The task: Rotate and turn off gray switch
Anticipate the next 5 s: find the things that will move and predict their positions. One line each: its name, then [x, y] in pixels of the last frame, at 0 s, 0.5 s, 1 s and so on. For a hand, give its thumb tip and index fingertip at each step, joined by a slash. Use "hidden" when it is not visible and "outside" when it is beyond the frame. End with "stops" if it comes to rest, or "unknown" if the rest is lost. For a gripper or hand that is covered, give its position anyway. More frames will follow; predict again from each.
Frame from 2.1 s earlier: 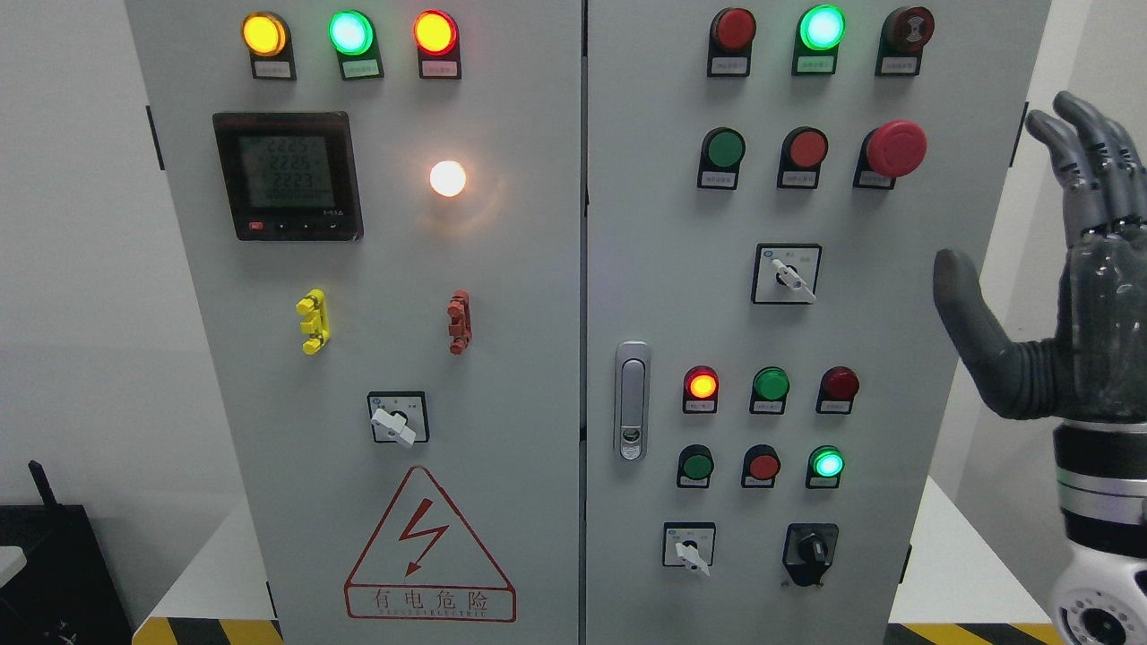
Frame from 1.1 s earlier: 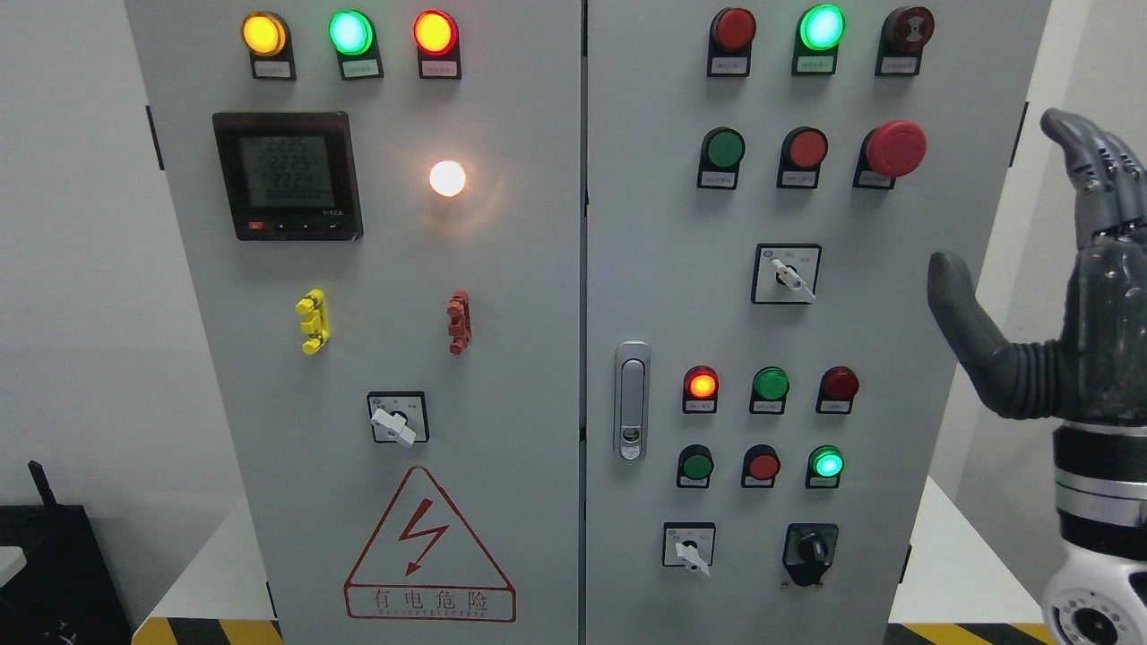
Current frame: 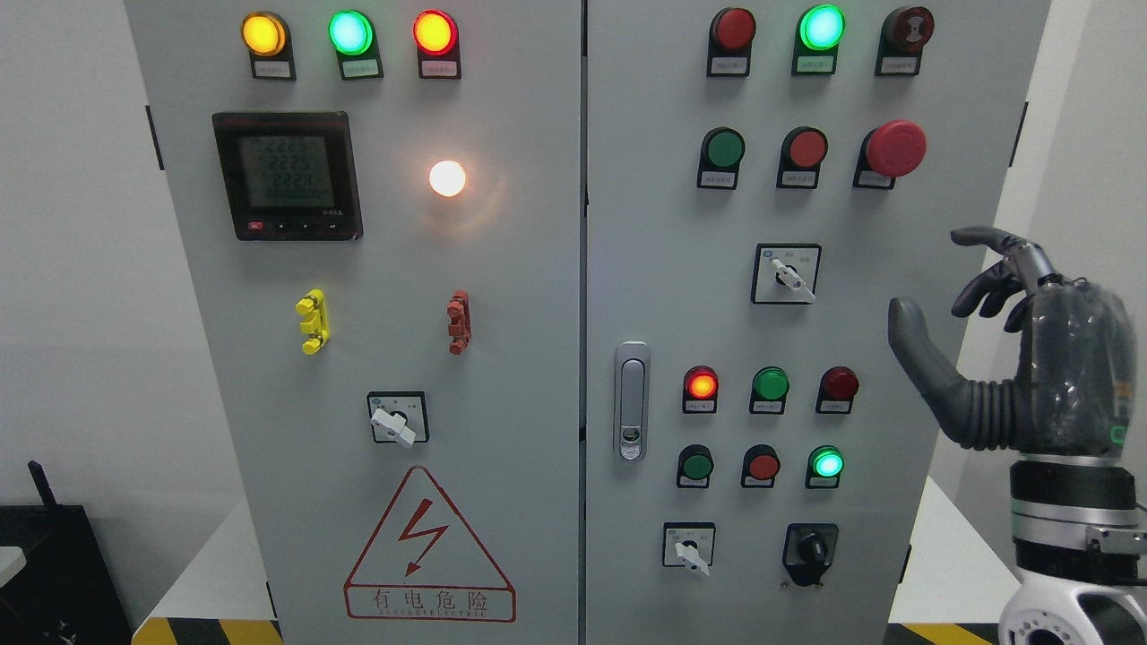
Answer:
gray five-fingered robot hand: [901, 303]/[955, 235] [849, 320]/[898, 268] [812, 324]/[857, 285] [783, 315]/[834, 277] [774, 304]/[828, 272] [770, 295]/[822, 272] [766, 292]/[818, 273] stops

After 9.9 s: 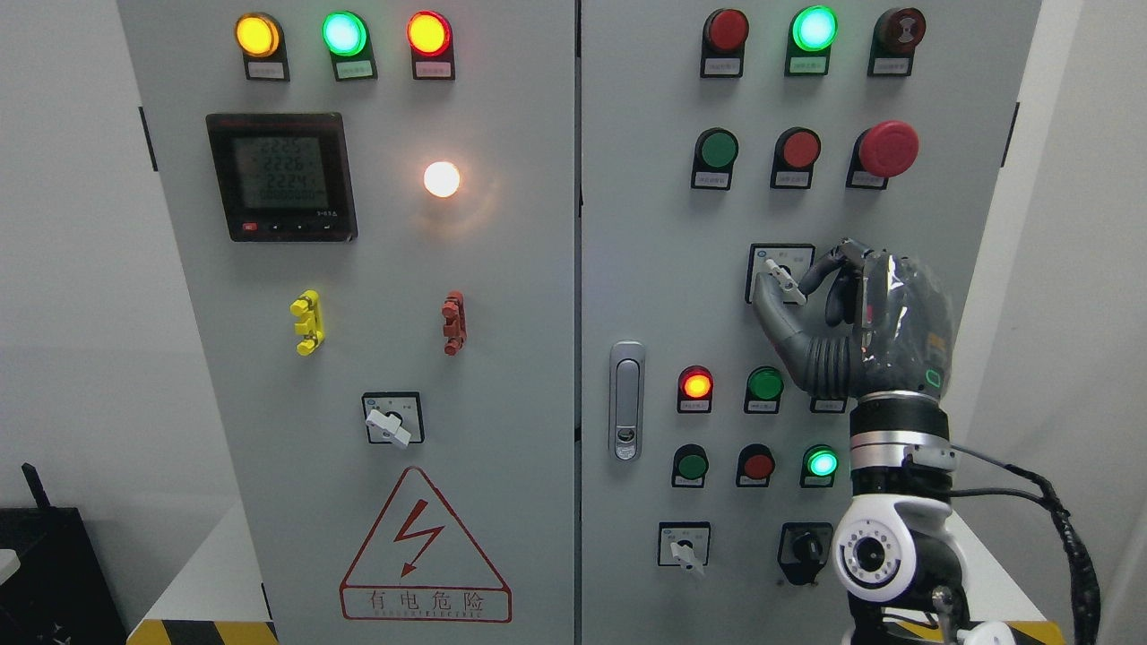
gray five-fingered robot hand: [762, 276]/[799, 287] [760, 276]/[799, 287] [760, 272]/[798, 287] [762, 272]/[798, 288] [765, 272]/[799, 296] [771, 267]/[801, 297] [774, 260]/[803, 297] [778, 261]/[812, 294] [783, 260]/[817, 292] [786, 257]/[819, 292] [794, 263]/[828, 294]

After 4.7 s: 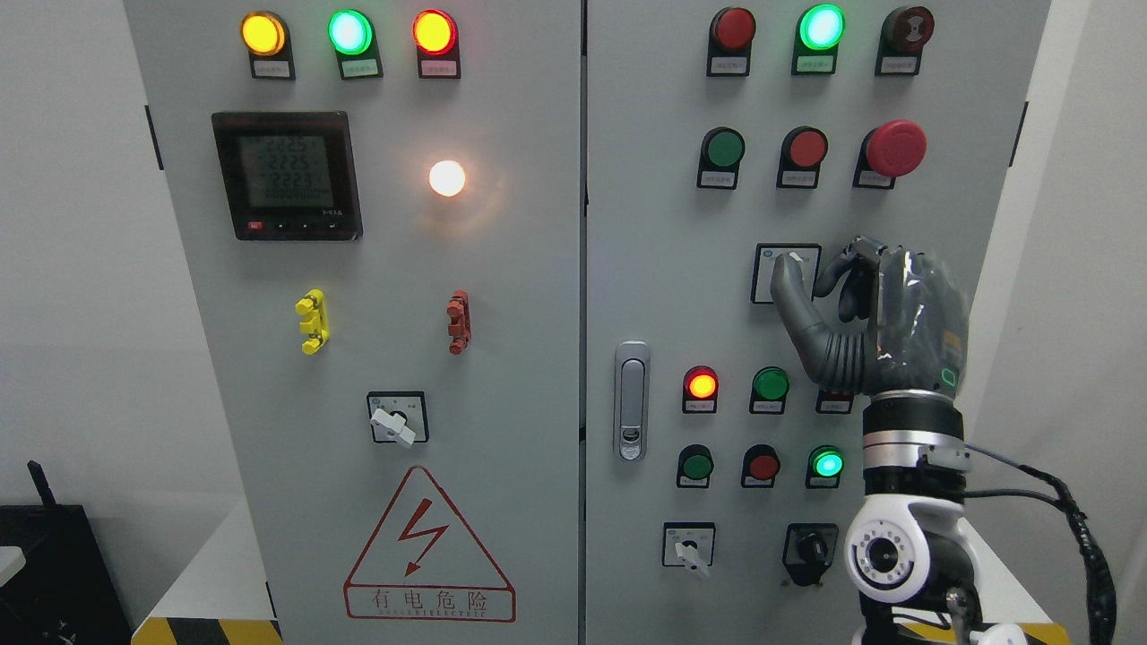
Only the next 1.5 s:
gray five-fingered robot hand: [787, 256]/[819, 292] [799, 268]/[835, 295] [784, 325]/[820, 306] [797, 371]/[838, 290]

